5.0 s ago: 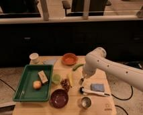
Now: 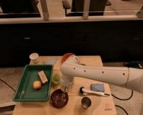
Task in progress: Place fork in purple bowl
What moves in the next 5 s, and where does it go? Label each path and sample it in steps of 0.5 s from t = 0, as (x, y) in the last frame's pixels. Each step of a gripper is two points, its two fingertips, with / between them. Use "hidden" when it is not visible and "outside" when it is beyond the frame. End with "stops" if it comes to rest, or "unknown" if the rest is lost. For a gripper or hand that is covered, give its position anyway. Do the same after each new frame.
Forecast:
metal fork: (65, 90) (65, 90) (65, 91) (65, 91) (65, 91) (65, 92) (65, 92) (65, 92) (65, 93) (65, 93) (64, 93)
robot's right gripper: (65, 92)/(64, 92) (64, 93)/(63, 93) (64, 93)/(63, 93) (64, 94)/(63, 93) (64, 94)/(63, 94) (64, 95)/(63, 95) (65, 95)/(63, 95) (65, 95)/(64, 95) (65, 96)/(64, 96) (65, 96)/(64, 96) (63, 96)/(62, 97)

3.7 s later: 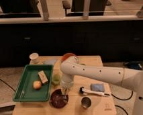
metal fork: (65, 93) (65, 93) (65, 93) (63, 93) (62, 94) (61, 95) (61, 97) (59, 97) stops
robot's right gripper: (65, 96)/(64, 96) (65, 96)/(64, 96) (65, 96)/(64, 96) (63, 97)/(62, 97) (61, 97)/(60, 98) (63, 97)/(56, 99) (67, 96)/(50, 101) stops

